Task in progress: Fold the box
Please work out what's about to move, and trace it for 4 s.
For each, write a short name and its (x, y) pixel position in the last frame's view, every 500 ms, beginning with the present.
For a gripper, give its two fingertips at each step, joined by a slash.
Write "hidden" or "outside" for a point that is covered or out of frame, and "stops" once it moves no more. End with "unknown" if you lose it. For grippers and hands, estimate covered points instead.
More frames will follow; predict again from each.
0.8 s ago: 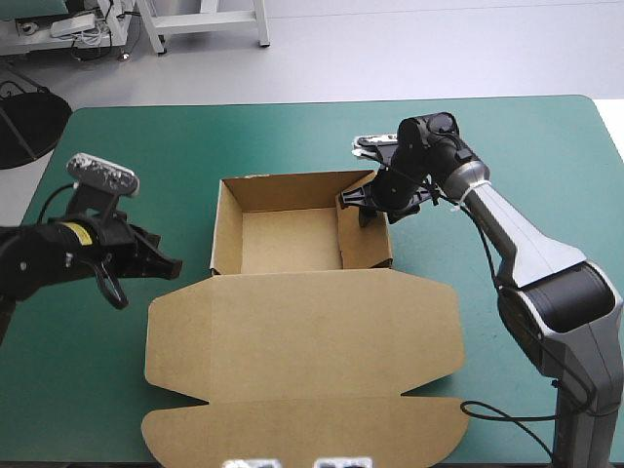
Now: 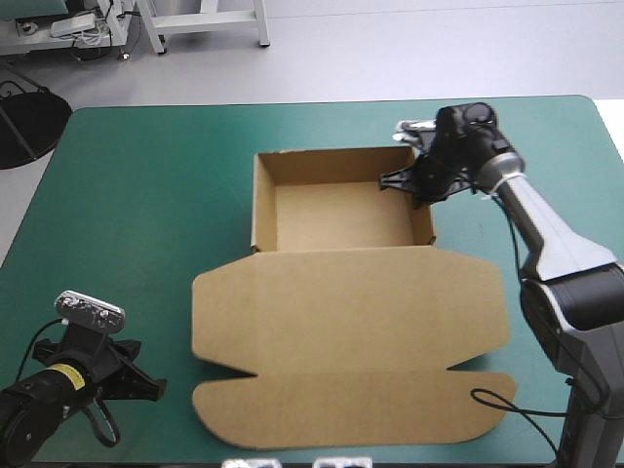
open cardboard box: (350, 305) (498, 278) (530, 302) (534, 310) stops
left gripper: (135, 349)/(158, 388) (126, 343)/(154, 383) (117, 339)/(147, 379) (116, 338)/(146, 379) (123, 346)/(151, 387) (130, 353)/(156, 394) (134, 357)/(159, 399) stops
right gripper: (416, 208)/(424, 205) (592, 200)/(601, 200) outside outside outside outside (495, 379)/(518, 350) (488, 389)/(510, 357) (487, 388)/(509, 357)

